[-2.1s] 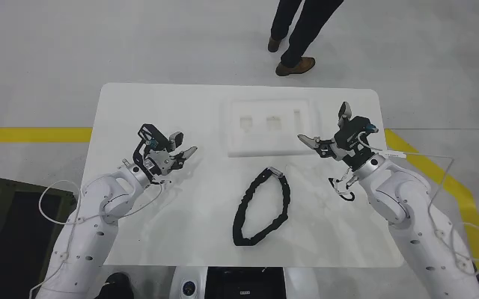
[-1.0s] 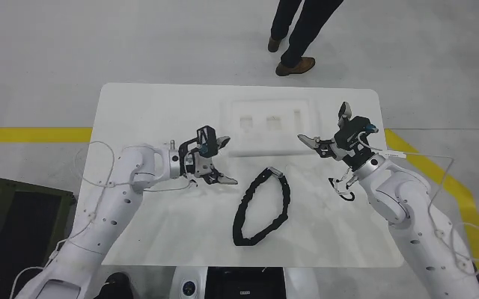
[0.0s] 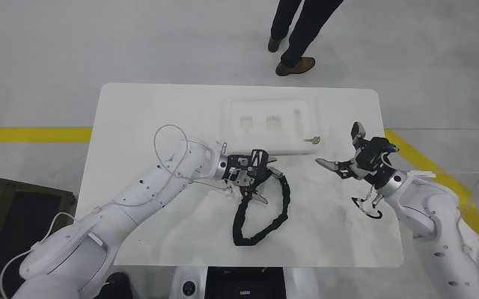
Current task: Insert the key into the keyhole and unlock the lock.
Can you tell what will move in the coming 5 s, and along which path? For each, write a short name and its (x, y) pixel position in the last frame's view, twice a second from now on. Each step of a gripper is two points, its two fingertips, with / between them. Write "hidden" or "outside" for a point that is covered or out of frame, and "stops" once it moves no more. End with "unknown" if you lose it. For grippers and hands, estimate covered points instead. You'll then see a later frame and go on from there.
black chain lock: (262, 207) (262, 207) (262, 207) (262, 207) (262, 207) (262, 206) (263, 205) (263, 200) (253, 191) (242, 183) (241, 180)
left gripper: (277, 159)/(268, 203) (276, 159)/(267, 203) (278, 160)/(269, 201) (282, 160)/(271, 198) (285, 164)/(278, 184) (286, 165)/(283, 175) (286, 165)/(284, 173) (279, 157)/(277, 164) (255, 148)/(256, 155) (236, 142)/(239, 149) (234, 140)/(238, 147)

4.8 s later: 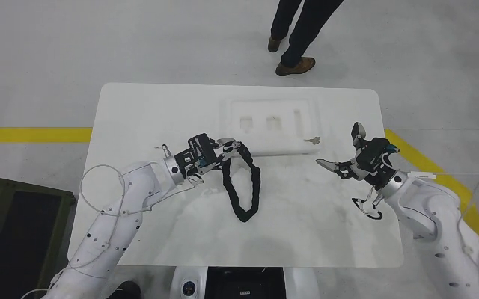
small metal key: (313, 141) (313, 141) (313, 141) (313, 141) (313, 141) (313, 141) (310, 142) (312, 139) (316, 137) (321, 136) (326, 135)
white foam block: (271, 127) (271, 127) (271, 127) (271, 127) (271, 127) (271, 127) (269, 127) (269, 126) (273, 126) (277, 127) (281, 128)
right gripper: (316, 160)/(356, 122) (316, 160)/(356, 122) (303, 156)/(338, 131) (302, 147)/(332, 131) (306, 140)/(323, 133) (310, 140)/(322, 136) (311, 142)/(318, 137) (313, 140)/(317, 135) (317, 138)/(321, 133) (322, 136)/(326, 130) (327, 134)/(331, 128)

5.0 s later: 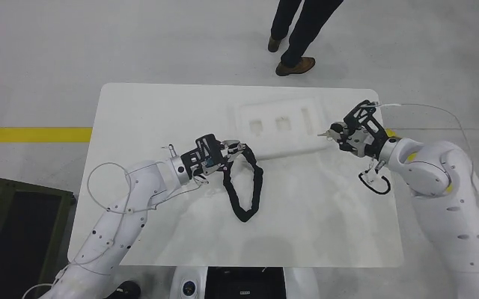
black chain lock: (243, 181) (247, 179) (251, 180) stops
small metal key: (326, 135) (311, 137) (298, 142) (286, 152) (287, 149) (287, 147) (279, 155) (274, 153) stops
left gripper: (239, 141)/(242, 149) (246, 139)/(249, 147) (256, 142)/(257, 149) (266, 144)/(267, 151) (266, 144)/(268, 150) (264, 144)/(267, 150) (261, 145)/(264, 152) stops
right gripper: (327, 134)/(331, 128) (314, 138)/(319, 132) (304, 143)/(309, 137) (290, 152)/(294, 147) (291, 148)/(296, 142) (290, 146)/(294, 140) (282, 154)/(286, 148) (276, 151)/(279, 145) stops

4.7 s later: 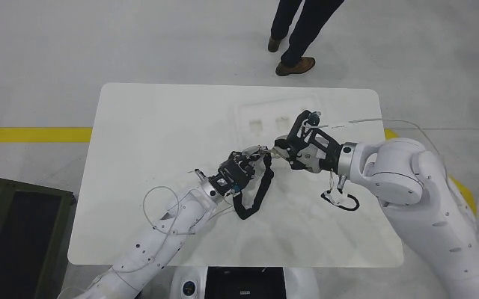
right gripper: (273, 149)/(275, 144) (274, 152)/(276, 146) (275, 153)/(276, 147) (276, 154)/(278, 148) (277, 155)/(279, 148) (276, 157)/(277, 150) (278, 155)/(280, 148) (274, 155)/(276, 148) (273, 155)/(274, 148) (271, 155)/(272, 149) (272, 156)/(284, 129)

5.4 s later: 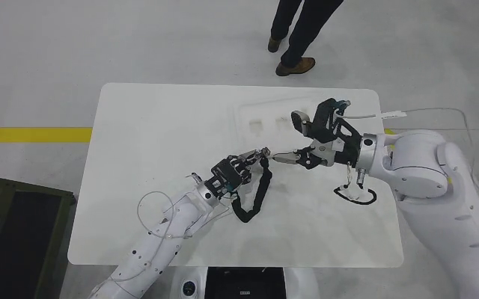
left gripper: (257, 150)/(260, 156) (258, 151)/(262, 157) (259, 152)/(264, 158) (260, 152)/(265, 159) (260, 152)/(265, 159) (260, 153)/(264, 159) (260, 154)/(264, 160) (259, 153)/(263, 160) (261, 155)/(265, 164) (261, 155)/(264, 165) (257, 158)/(260, 170)
right gripper: (272, 157)/(293, 113) (270, 154)/(283, 123) (268, 151)/(273, 134) (266, 148)/(265, 142) (266, 148)/(264, 142) (264, 149)/(263, 144) (265, 150)/(263, 145) (273, 146)/(272, 140) (269, 157)/(269, 139) (269, 163)/(267, 134) (275, 178)/(271, 126)

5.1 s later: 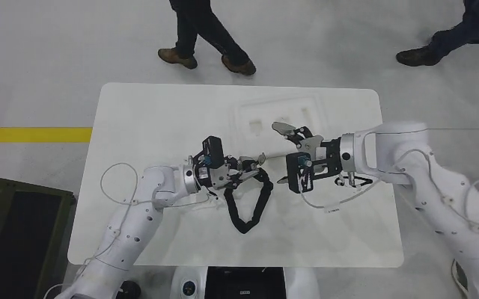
black chain lock: (249, 196) (251, 197) (251, 198) (251, 199) (251, 199) (251, 198) (249, 196) (246, 193) (243, 191) (232, 191) (221, 191)
small metal key: (261, 159) (266, 160) (266, 162) (264, 163) (265, 164) (262, 164) (255, 158) (246, 151) (238, 144) (207, 145) (177, 146)
left gripper: (255, 159)/(258, 171) (259, 159)/(261, 173) (260, 160)/(262, 175) (260, 160)/(262, 174) (260, 160)/(262, 174) (257, 159)/(259, 170) (250, 154)/(253, 164) (242, 148)/(247, 157) (235, 143)/(240, 151) (205, 145)/(212, 152) (175, 148)/(184, 153)
right gripper: (277, 182)/(272, 125) (272, 182)/(262, 140) (266, 169)/(260, 155) (265, 166)/(262, 160) (266, 167)/(264, 162) (260, 167)/(259, 162) (258, 169)/(262, 150) (257, 172)/(268, 135) (256, 176)/(273, 120) (274, 165)/(299, 115) (292, 154)/(326, 110)

